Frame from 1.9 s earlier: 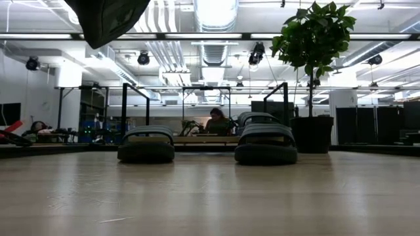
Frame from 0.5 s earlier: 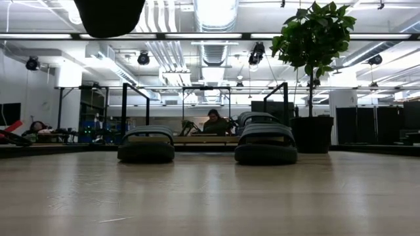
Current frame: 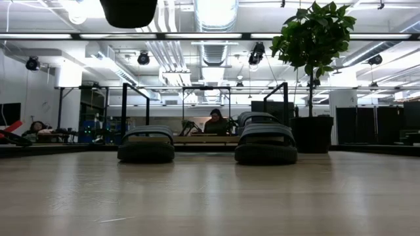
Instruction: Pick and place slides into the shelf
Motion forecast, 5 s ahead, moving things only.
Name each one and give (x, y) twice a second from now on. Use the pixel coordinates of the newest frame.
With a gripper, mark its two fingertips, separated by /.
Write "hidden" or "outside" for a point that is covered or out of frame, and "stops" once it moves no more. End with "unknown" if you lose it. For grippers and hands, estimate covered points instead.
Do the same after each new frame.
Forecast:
black slide sandal: (129, 2) (151, 2) (214, 12) (214, 56) (214, 93) (218, 103) (221, 106) (221, 108) (219, 111) (218, 124) (218, 125)
robot's left gripper: outside outside outside outside (102, 8)/outside (107, 19)/(87, 2) (109, 27)/(88, 10) (105, 29)/(84, 10) (101, 33)/(80, 10) (98, 33)/(76, 10) (97, 34)/(75, 9)
robot's right gripper: outside outside outside (218, 44)/(218, 42) (216, 89)/(215, 87) (222, 100)/(221, 98) (223, 103)/(222, 101) (223, 101)/(222, 97) (223, 92)/(223, 92) (228, 99)/(228, 99) (223, 92)/(221, 89)

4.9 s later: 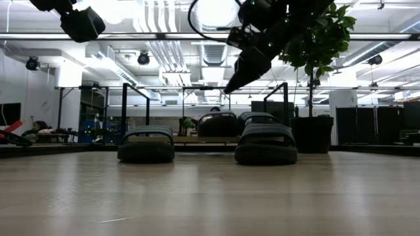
robot's left gripper: (97, 33)/(75, 9) (97, 34)/(74, 9) (96, 34)/(74, 10) (94, 37)/(72, 13) (94, 37)/(72, 13) (94, 37)/(72, 13) (94, 37)/(72, 13) (93, 37)/(71, 12) (93, 36)/(71, 11) (114, 82)/(101, 73) (141, 101)/(137, 109)
robot's right gripper: (225, 92)/(223, 92) (219, 109)/(217, 99) (220, 122)/(217, 110) (223, 121)/(222, 117) (225, 115)/(225, 115) (225, 115)/(225, 114) (226, 119)/(225, 112) (222, 103)/(223, 96) (221, 78)/(222, 75) (238, 50)/(238, 50) (249, 47)/(249, 46)

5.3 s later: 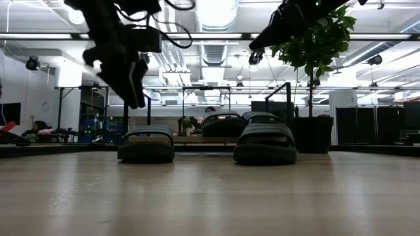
black slide sandal: (146, 145) (146, 145) (146, 145) (143, 146) (136, 146) (129, 146) (127, 145) (127, 143) (147, 88) (174, 31) (182, 22)
robot's left gripper: (147, 105)/(142, 108) (148, 112)/(143, 105) (148, 131)/(142, 124) (138, 134)/(132, 125) (138, 121)/(138, 121) (141, 123)/(136, 116) (136, 138)/(130, 122) (133, 135)/(132, 131) (136, 83)/(136, 83) (168, 6)/(168, 6) (171, 8)/(171, 8)
robot's right gripper: (249, 49)/(249, 47) (250, 51)/(249, 49) (251, 52)/(250, 50) (251, 52)/(250, 50) (250, 52)/(250, 50) (250, 52)/(250, 49) (250, 52)/(250, 49) (250, 52)/(250, 49) (248, 17)/(244, 13) (245, 9)/outside (222, 0)/outside

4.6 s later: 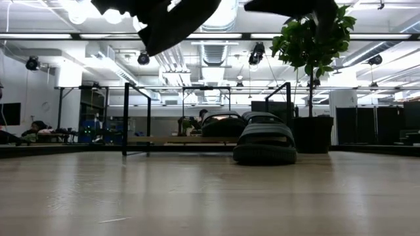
black slide sandal: (180, 20) (183, 22) (183, 22) (196, 12) hidden hidden hidden hidden hidden hidden hidden
robot's left gripper: (167, 3)/(167, 3) (171, 7)/(171, 7) (169, 4)/(169, 4) outside outside outside outside outside outside outside outside
robot's right gripper: (243, 7)/outside (218, 5)/outside (198, 17)/(194, 0) (204, 4)/(204, 2) outside outside outside outside outside outside outside

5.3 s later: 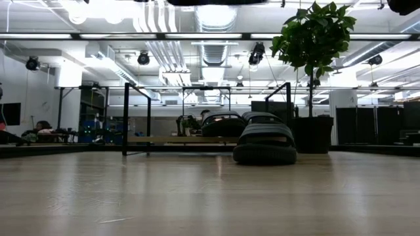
black slide sandal: (211, 0) (190, 18) (189, 33) (194, 28) (197, 19) (198, 10) (202, 5) (205, 3) (217, 5) (219, 8) (217, 9)
robot's left gripper: outside (168, 8)/(169, 10) (173, 26)/(173, 28) (177, 19)/(178, 22) (175, 9)/(175, 11) outside outside outside outside outside outside
robot's right gripper: outside outside outside outside (237, 2)/outside (239, 10)/outside (234, 7)/outside (234, 6)/(234, 4) (232, 5)/(232, 3) (233, 13)/(233, 11) (233, 18)/(233, 16)

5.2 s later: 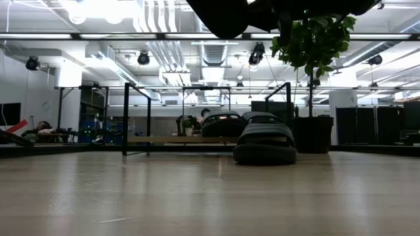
black slide sandal: (216, 10) (216, 9) (186, 10) (187, 17) (187, 24) (187, 29) (189, 27) (191, 25) (196, 23) (197, 25) (193, 36)
robot's left gripper: outside outside outside (177, 15)/(177, 18) (180, 23)/(180, 26) (179, 21)/(178, 24) (179, 18)/(179, 21) (184, 11)/(183, 14) (188, 5)/(187, 8) outside/(183, 3) outside/(150, 0)
robot's right gripper: (233, 18)/(233, 17) (233, 17)/(233, 15) (242, 11)/(243, 7) (234, 8)/(235, 7) (200, 18)/(201, 15) (197, 26)/(198, 21) (201, 30)/(202, 25) (205, 30)/(206, 25) (209, 26)/(209, 26) (208, 24)/(208, 24) (199, 32)/(199, 32)

